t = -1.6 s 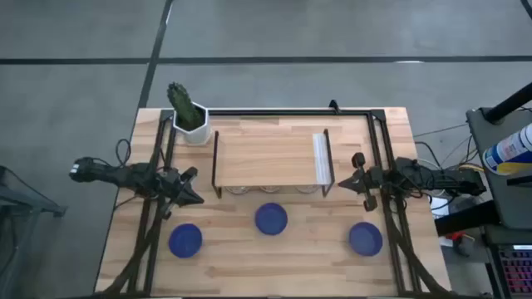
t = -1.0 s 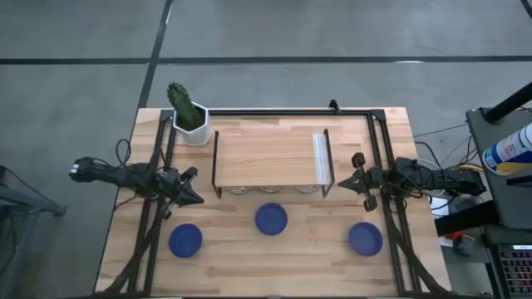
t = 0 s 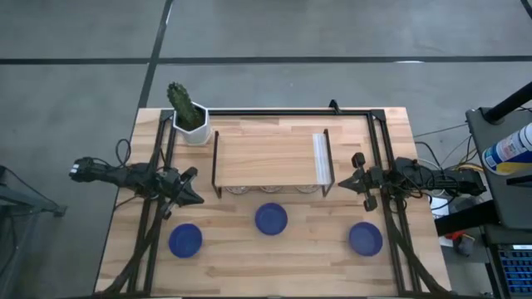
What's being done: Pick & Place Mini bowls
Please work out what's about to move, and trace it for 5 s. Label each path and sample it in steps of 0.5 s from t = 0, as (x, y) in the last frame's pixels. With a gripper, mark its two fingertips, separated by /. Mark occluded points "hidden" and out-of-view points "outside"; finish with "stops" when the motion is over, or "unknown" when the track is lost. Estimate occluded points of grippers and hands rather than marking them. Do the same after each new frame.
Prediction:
robot's left gripper: (203, 203)/(203, 203) (203, 203)/(203, 203) (203, 203)/(203, 203) (202, 200)/(202, 200) (195, 197)/(195, 197) (196, 187)/(196, 187) (196, 190)/(196, 190) (220, 212)/(220, 212) (237, 247)/(237, 247) stops
robot's right gripper: (338, 185)/(338, 185) (338, 185)/(338, 185) (338, 185)/(338, 185) (340, 184)/(340, 184) (345, 180)/(345, 180) (348, 193)/(348, 193) (317, 205)/(317, 205) (313, 237)/(313, 237) (299, 248)/(299, 244) (299, 233)/(301, 224) (298, 219)/(300, 211)

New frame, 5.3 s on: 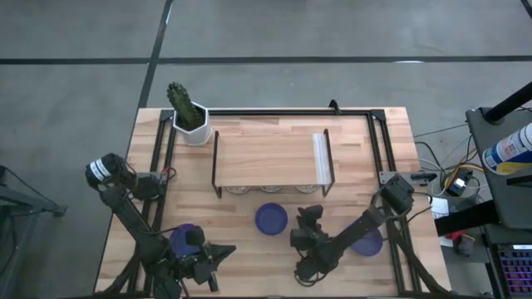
white floral mini bowl: (307, 179) (307, 179) (307, 179) (307, 179) (307, 179) (307, 185) (305, 200) (303, 219) (303, 227) (298, 220) (293, 198)
robot's right gripper: (298, 215)/(299, 208) (299, 207)/(301, 200) (301, 199)/(303, 193) (303, 194)/(306, 188) (304, 190)/(305, 187) (303, 195)/(303, 195) (301, 216)/(301, 216) (301, 235)/(301, 235) (302, 246)/(302, 246) (297, 238)/(297, 238) (290, 215)/(290, 215)

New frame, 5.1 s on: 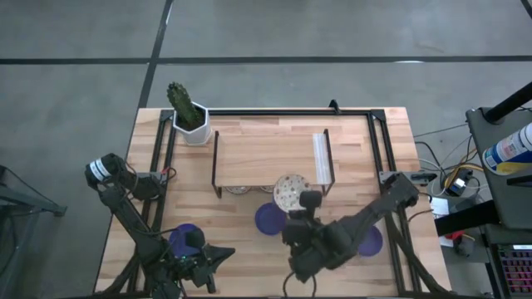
white floral mini bowl: (293, 194) (305, 161) (311, 154) stops
robot's right gripper: (290, 210)/(290, 210) (301, 178)/(301, 178) (306, 169)/(306, 169) (304, 172)/(304, 172) (304, 173)/(304, 173) (303, 171)/(303, 171) (301, 173)/(302, 168) (301, 190)/(302, 181) (313, 226)/(314, 218) (333, 253)/(334, 245) (340, 258)/(342, 250)

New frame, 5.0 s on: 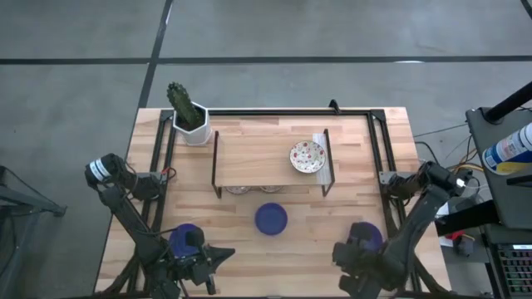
blue mini bowl: (365, 238) (365, 238) (366, 237) (360, 238) (350, 241) (327, 236) (297, 222) (277, 195) (270, 172) (268, 163) (267, 161)
robot's left gripper: (234, 251)/(234, 251) (234, 251)/(234, 251) (234, 251)/(234, 251) (234, 251)/(234, 251) (234, 251)/(234, 251) (236, 267)/(236, 268) (232, 282)/(232, 282) (231, 278)/(231, 278) stops
robot's right gripper: (340, 258)/(342, 250) (354, 261)/(356, 254) (359, 254)/(362, 248) (362, 254)/(362, 252) (354, 258)/(354, 258) (327, 259)/(327, 259) (298, 241)/(298, 241) (280, 212)/(280, 212) (275, 191)/(275, 191) (274, 179)/(274, 179) (271, 183)/(271, 183)

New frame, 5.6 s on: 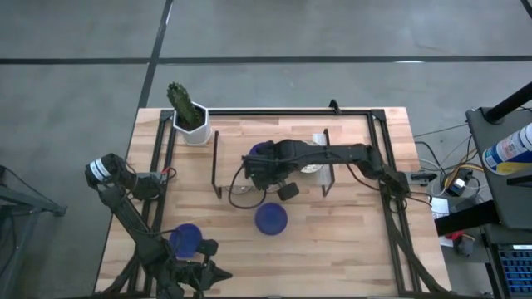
blue mini bowl: (271, 218) (271, 218) (271, 218) (271, 218) (271, 218) (270, 217) (270, 215) (267, 216) (265, 206) (268, 174) (265, 145)
robot's left gripper: (231, 277)/(231, 277) (231, 277)/(231, 277) (233, 273)/(233, 273) (246, 253)/(246, 257) (256, 237)/(255, 246) (262, 223)/(260, 232) (265, 223)/(263, 230) (266, 231)/(266, 232) (261, 232)/(261, 232) (268, 191)/(268, 191) (270, 160)/(270, 160)
robot's right gripper: (273, 175)/(273, 175) (273, 173)/(272, 171) (273, 185)/(271, 179) (286, 227)/(284, 220) (305, 260)/(303, 254) (312, 269)/(311, 264) stops

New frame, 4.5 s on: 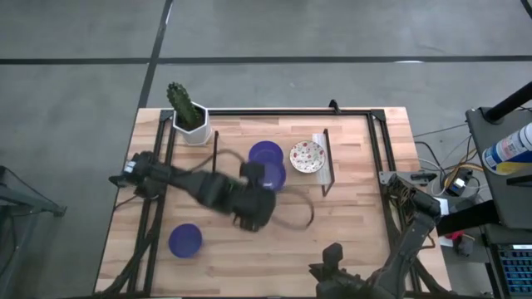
blue mini bowl: (268, 174) (265, 145) (265, 153) stops
robot's left gripper: (268, 191)/(268, 191) (270, 160)/(270, 160) (269, 166)/(269, 166) (269, 164)/(269, 168) (264, 161)/(265, 168) (257, 174)/(258, 181) (255, 223)/(254, 231) (234, 248)/(231, 256) (228, 243)/(224, 251) stops
robot's right gripper: (310, 269)/(310, 266) (310, 269)/(309, 265) (310, 270)/(309, 267) (309, 271)/(309, 267) (309, 271)/(309, 267) (303, 264)/(303, 259) (287, 248)/(287, 240) (276, 224)/(277, 217) (276, 211)/(277, 204) (272, 206)/(273, 200) (271, 196)/(272, 191)

